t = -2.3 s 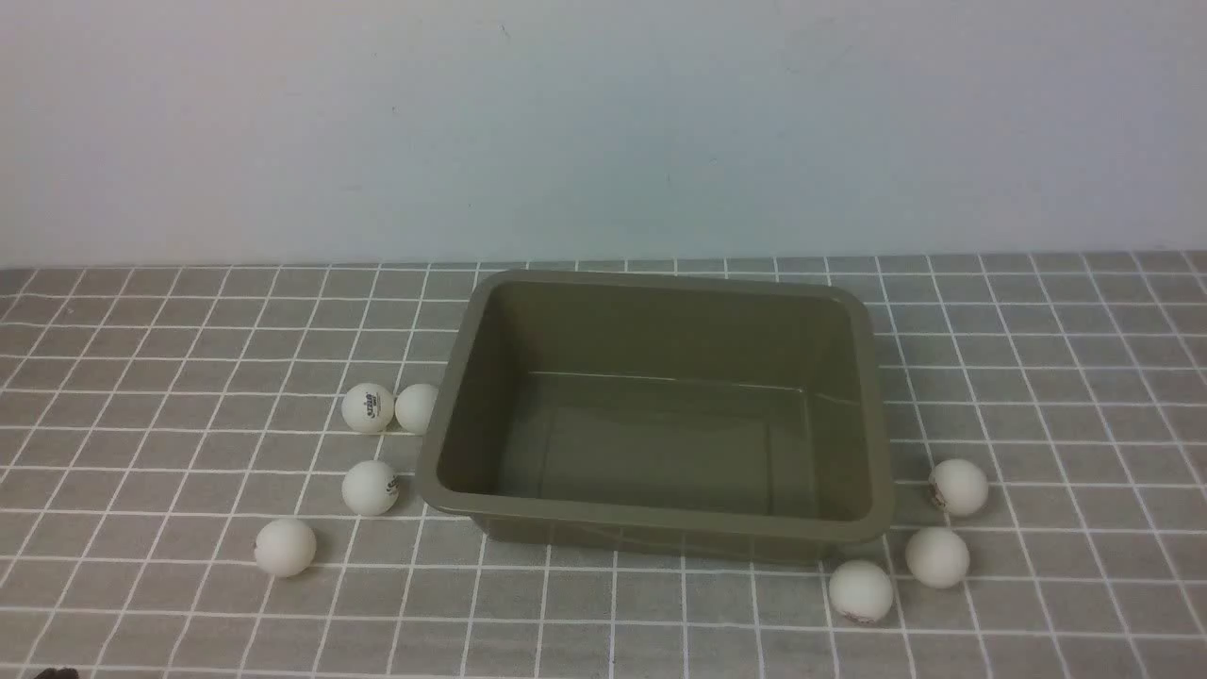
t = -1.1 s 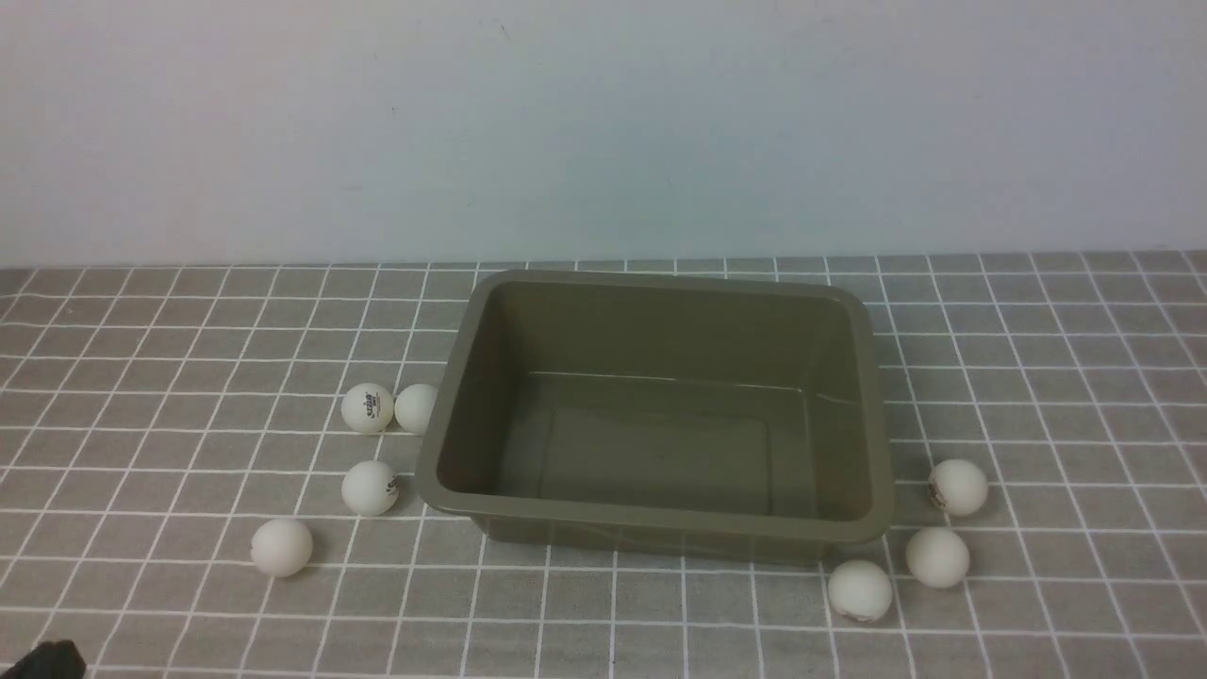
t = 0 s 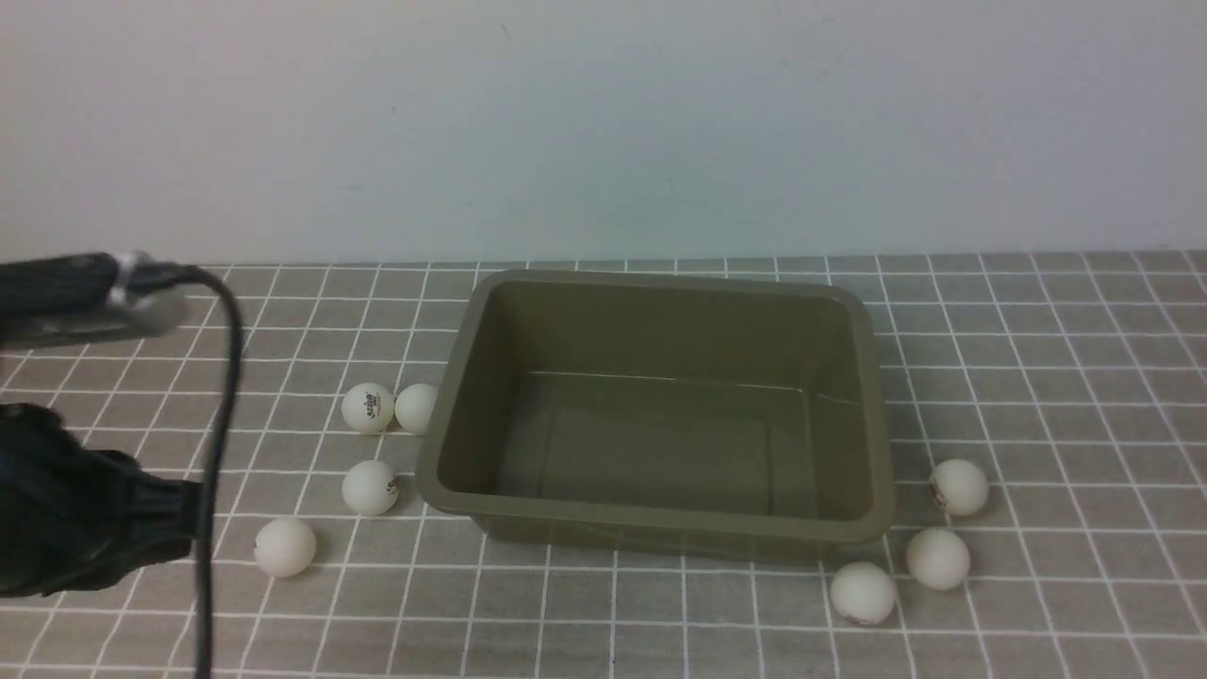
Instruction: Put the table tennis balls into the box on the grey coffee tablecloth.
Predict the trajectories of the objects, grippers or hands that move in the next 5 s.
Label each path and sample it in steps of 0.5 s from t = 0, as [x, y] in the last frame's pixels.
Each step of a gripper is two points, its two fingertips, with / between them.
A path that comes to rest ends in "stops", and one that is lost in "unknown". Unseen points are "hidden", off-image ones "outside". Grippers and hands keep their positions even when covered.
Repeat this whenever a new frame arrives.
white table tennis ball: [285, 547] [284, 548] [280, 526] [323, 426] [532, 439] [614, 504] [661, 512] [709, 505] [734, 510] [715, 509] [715, 508]
white table tennis ball: [370, 488] [370, 488] [370, 488] [370, 488] [370, 488] [370, 488] [369, 488] [367, 488] [369, 332] [478, 360] [540, 381]
white table tennis ball: [958, 487] [958, 487] [958, 487] [958, 487] [960, 487] [962, 488] hidden [698, 442] [628, 468] [619, 499] [634, 509]
white table tennis ball: [937, 556] [937, 556] [937, 556] [937, 556] [937, 556] [937, 556] [937, 556] [937, 556] [939, 558] [963, 551] [922, 386]
robot's left gripper: [169, 528]/[169, 528] [250, 527]/[250, 527] [251, 533]/[317, 540] [292, 381]/[343, 383] [516, 410]/[580, 427] [306, 290]/[308, 290] [296, 455]/[309, 457] [337, 484]/[407, 497] [297, 319]/[348, 332] [509, 389]/[579, 411] [262, 271]/[263, 271]
robot's right gripper: outside outside [1177, 344]/[1177, 344] [1189, 383]/[1189, 383] [977, 452]/[1038, 459] [939, 484]/[989, 482] [799, 328]/[853, 318] [956, 282]/[1052, 248] [1042, 479]/[1065, 478] [901, 553]/[977, 556] [968, 329]/[1026, 333]

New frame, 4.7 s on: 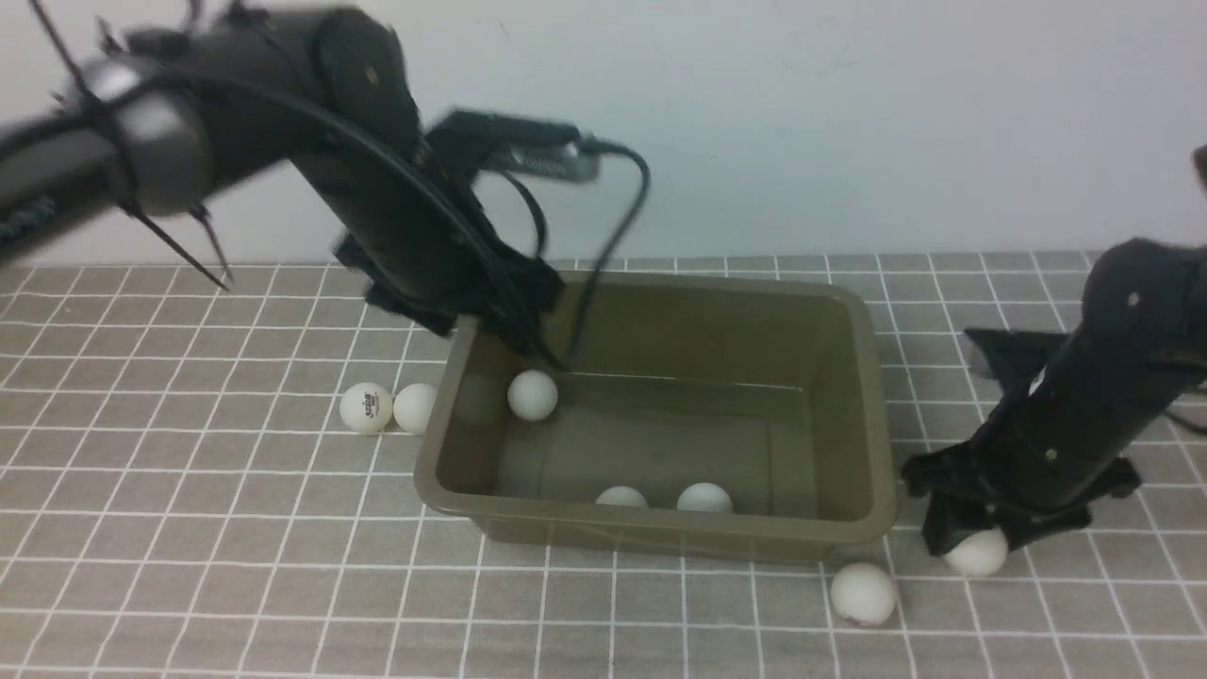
white table tennis ball: [703, 507] [722, 509] [724, 509] [707, 507] [703, 505] [716, 500] [724, 494] [725, 495] [750, 497] [775, 499] [803, 501]
white table tennis ball: [532, 394] [545, 372] [547, 370] [547, 370] [545, 370] [542, 370] [539, 370] [563, 372] [622, 378] [682, 384] [743, 384]
white table tennis ball: [368, 407] [368, 407] [368, 407] [352, 340] [420, 291] [632, 370] [763, 380] [782, 397] [817, 413] [853, 430] [863, 431]
white table tennis ball: [419, 407] [419, 407] [419, 407] [419, 407] hidden hidden hidden hidden hidden [471, 441] [505, 435]
white table tennis ball: [621, 511] [643, 507] [634, 502] [622, 500] [605, 499] [592, 496] [592, 494] [610, 496] [654, 500] [698, 504] [736, 504]
white table tennis ball: [975, 547] [886, 279] [683, 451] [571, 463] [515, 467] [516, 473] [513, 496] [527, 504] [561, 494] [595, 485] [607, 481]
white table tennis ball: [862, 594] [862, 594] [862, 594] [862, 594] [863, 595] [882, 592] [882, 482] [842, 348] [844, 405] [846, 463] [860, 491]
olive green plastic box: [658, 413] [658, 413] [658, 413] [659, 413] [658, 412] [656, 407] [658, 404] [671, 405] [703, 408] [736, 412] [751, 413]
robot's left gripper: [466, 332]/[535, 349] [241, 353]/[242, 353] [309, 368]/[370, 375] [310, 399]/[350, 408] [446, 239]/[487, 249] [510, 316]/[573, 342] [348, 213]/[348, 213] [349, 349]/[349, 349] [375, 355]/[375, 355] [434, 411]/[467, 418] [435, 440]/[473, 448]
robot's right gripper: [933, 543]/[985, 544] [849, 269]/[903, 270] [846, 302]/[920, 282] [1063, 313]/[1088, 307] [880, 566]/[957, 555] [833, 599]/[900, 583] [886, 469]/[943, 455] [750, 364]/[825, 345] [857, 395]/[858, 395] [952, 236]/[952, 236] [1071, 132]/[1071, 132]

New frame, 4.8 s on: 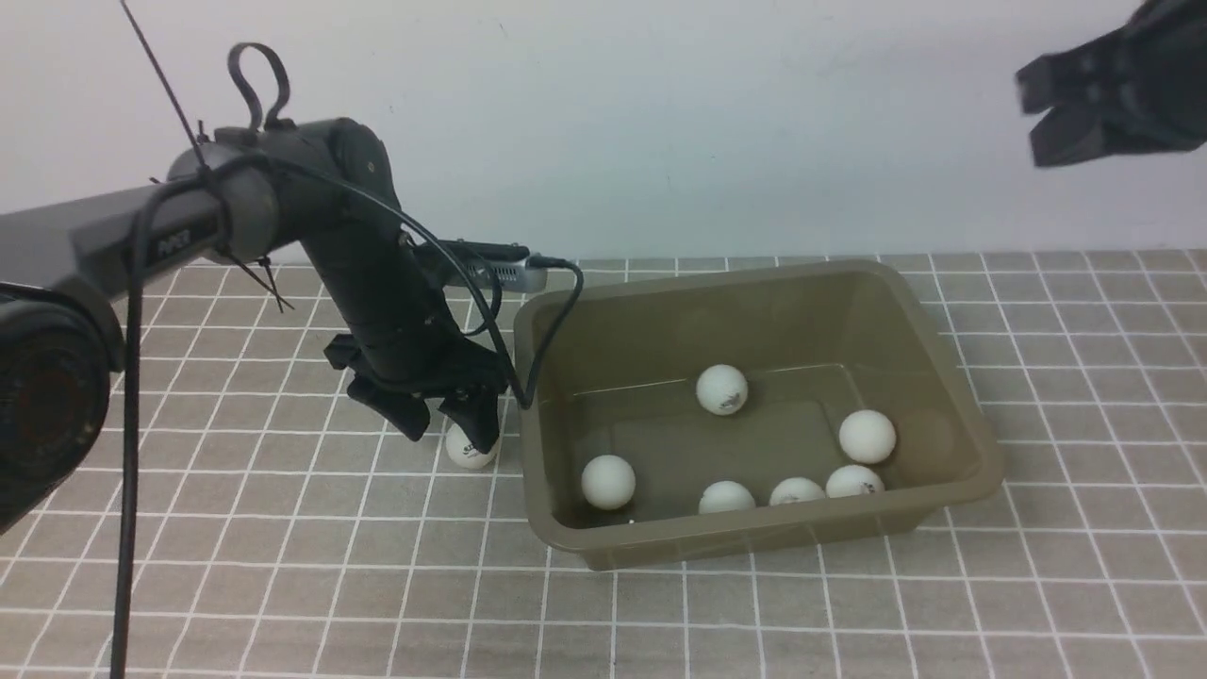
white table tennis ball: [796, 502] [815, 499] [834, 496] [762, 483] [673, 483] [629, 493] [594, 500] stops
white table tennis ball: [720, 389] [777, 376] [834, 364] [751, 353] [656, 355] [611, 370] [571, 383] [552, 386] stops
white table tennis ball: [868, 436] [857, 423] [847, 411] [788, 422] [730, 392] [727, 390] [725, 394] [728, 413] [727, 404] [721, 386] [722, 396]
white table tennis ball: [471, 441] [556, 426] [641, 411] [711, 383] [596, 422] [529, 443] [477, 461] [485, 465] stops
white table tennis ball: [726, 505] [751, 502] [775, 498] [707, 487] [619, 488] [576, 502] [541, 514] stops
white table tennis ball: [607, 481] [607, 481] [607, 481] [554, 524] [485, 513] stops
white table tennis ball: [853, 490] [872, 492] [892, 494] [815, 470] [728, 464] [690, 474] [663, 482] [682, 476] [699, 471] [685, 473] [673, 475]
olive green plastic box: [751, 413] [751, 413] [751, 413] [666, 411] [615, 404] stops
robot's left gripper: [427, 436]/[484, 447] [435, 322]/[476, 332] [628, 397]/[670, 421] [494, 403]/[503, 407] [431, 335]/[431, 335] [465, 142]/[465, 142] [314, 373]/[314, 373] [264, 421]/[264, 421] [257, 423]/[257, 423] [35, 647]/[35, 647] outside
robot's right gripper: [1045, 147]/[1045, 147] [1094, 149]/[1094, 149] [1110, 150]/[1110, 150] [1117, 151]/[1117, 151] [1117, 145]/[1117, 145] outside outside outside stops

